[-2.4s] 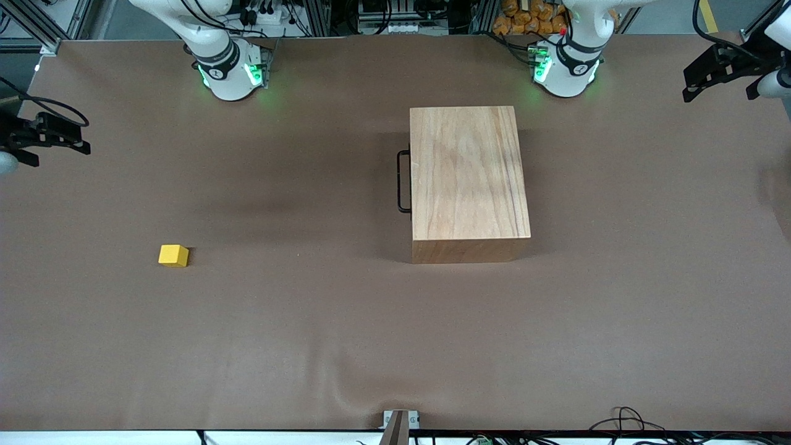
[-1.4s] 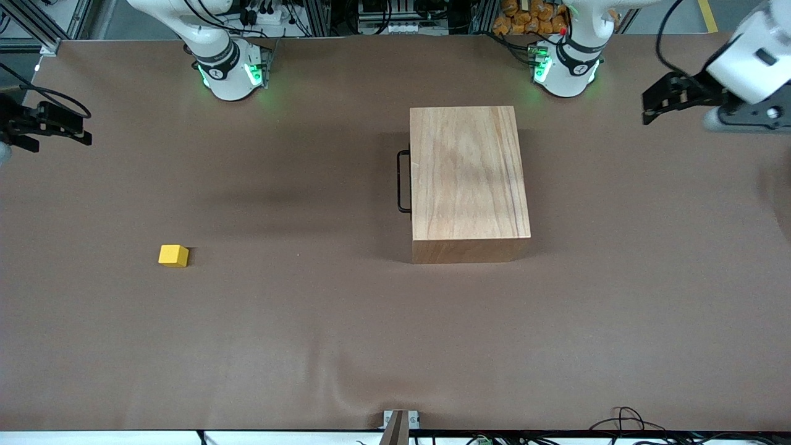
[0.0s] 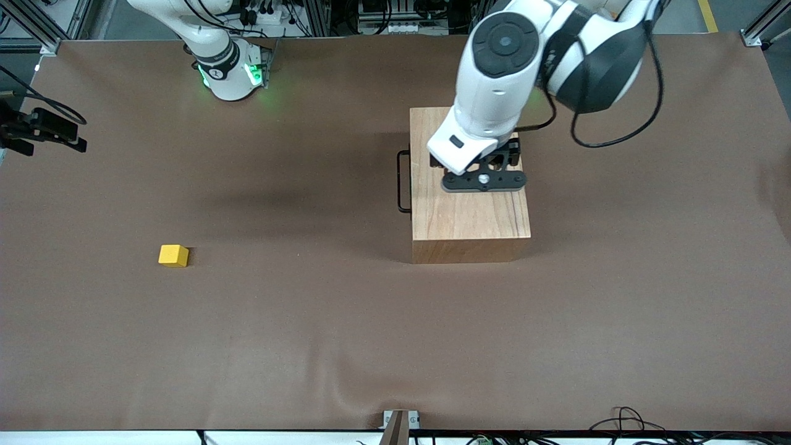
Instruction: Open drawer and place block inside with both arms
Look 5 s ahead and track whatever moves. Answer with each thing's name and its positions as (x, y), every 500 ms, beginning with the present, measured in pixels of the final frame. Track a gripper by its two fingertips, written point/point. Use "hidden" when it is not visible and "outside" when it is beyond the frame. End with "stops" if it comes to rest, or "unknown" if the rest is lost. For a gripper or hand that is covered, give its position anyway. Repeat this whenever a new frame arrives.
robot's left gripper: (445, 170)/(491, 168) (435, 170)/(481, 169) (426, 181)/(471, 181) (408, 201)/(449, 203) (382, 207)/(420, 210) (358, 195)/(395, 197) (348, 185)/(382, 185) (358, 181)/(391, 176) (358, 183)/(391, 172) (363, 188)/(395, 177) (368, 185)/(400, 179)
robot's right gripper: (35, 151)/(84, 147) (33, 151)/(82, 147) (23, 149)/(72, 148) (27, 164)/(76, 162) (44, 175)/(91, 172) (58, 185)/(103, 181) (66, 208)/(109, 206) (59, 213)/(102, 211) (41, 220)/(83, 222) (44, 227)/(86, 230) (80, 256)/(119, 257)

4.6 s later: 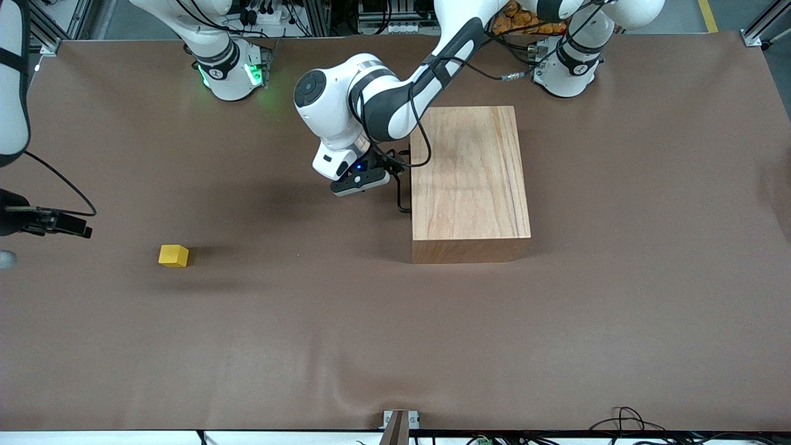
yellow block: (174, 256) (174, 256) (174, 256) (174, 256) (174, 256) (171, 257) (163, 259) (125, 274) (119, 281) stops
wooden drawer with black handle: (460, 183) (460, 183) (460, 183) (454, 183) (446, 183) (438, 183) (431, 183) (426, 183) (418, 183) (409, 183) (408, 183)
robot's left gripper: (363, 188)/(396, 178) (369, 185)/(401, 179) (369, 187)/(401, 182) (363, 190)/(395, 187) (353, 192)/(386, 190) (346, 192)/(379, 190) (337, 192)/(371, 192) (330, 192)/(364, 193) (322, 192)/(356, 195) (311, 193)/(346, 197) (321, 174)/(357, 176)
robot's right gripper: (46, 231)/(88, 233) (84, 257)/(123, 257) (117, 263)/(152, 263) (143, 257)/(176, 257) (153, 258)/(184, 258) (159, 257)/(185, 254) (151, 262)/(170, 260) (111, 276)/(134, 272) stops

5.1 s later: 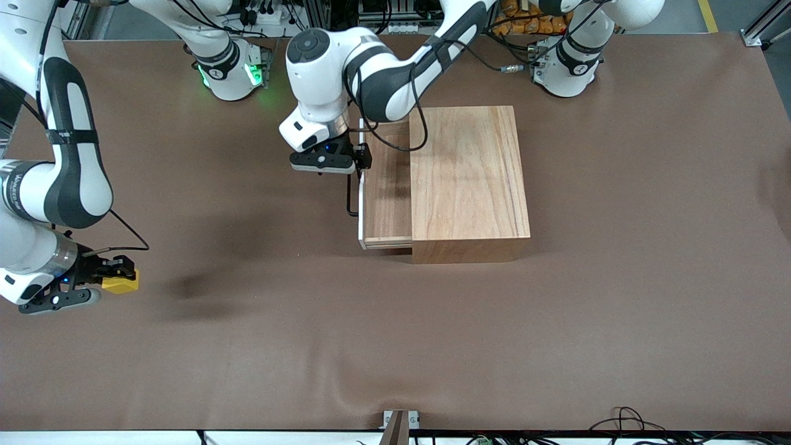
yellow block: (121, 281) (151, 272) (181, 263) (239, 244) (323, 212) (374, 193) (384, 192) (382, 195) stops
robot's left gripper: (320, 171)/(357, 174) (350, 164)/(396, 164) (508, 197)/(562, 196) (606, 182)/(659, 182) (668, 156)/(722, 154) (707, 151)/(764, 146) (700, 151)/(757, 147) (699, 152)/(756, 148) (699, 150)/(755, 146) (707, 145)/(764, 140) (708, 145)/(765, 140)
robot's right gripper: (109, 281)/(132, 276) (124, 276)/(146, 271) (160, 270)/(182, 265) (221, 248)/(243, 244) (324, 203)/(347, 198) (360, 194)/(382, 192) (368, 189)/(391, 187) (350, 200)/(388, 198) (248, 237)/(287, 226) (139, 222)/(180, 207) (91, 184)/(136, 173)

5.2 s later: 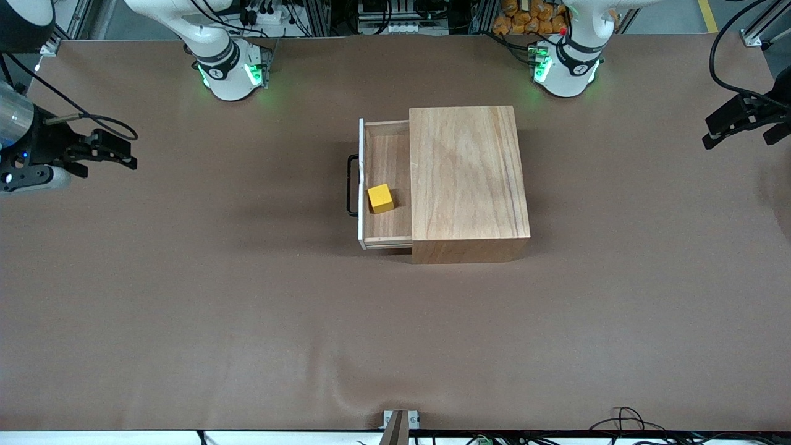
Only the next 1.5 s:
robot's left gripper: (708, 145)/(765, 140) (706, 143)/(763, 139) (700, 136)/(757, 133) (692, 120)/(750, 119)
robot's right gripper: (89, 172)/(134, 164) (76, 156)/(125, 150) (66, 154)/(115, 148) (66, 154)/(116, 148)

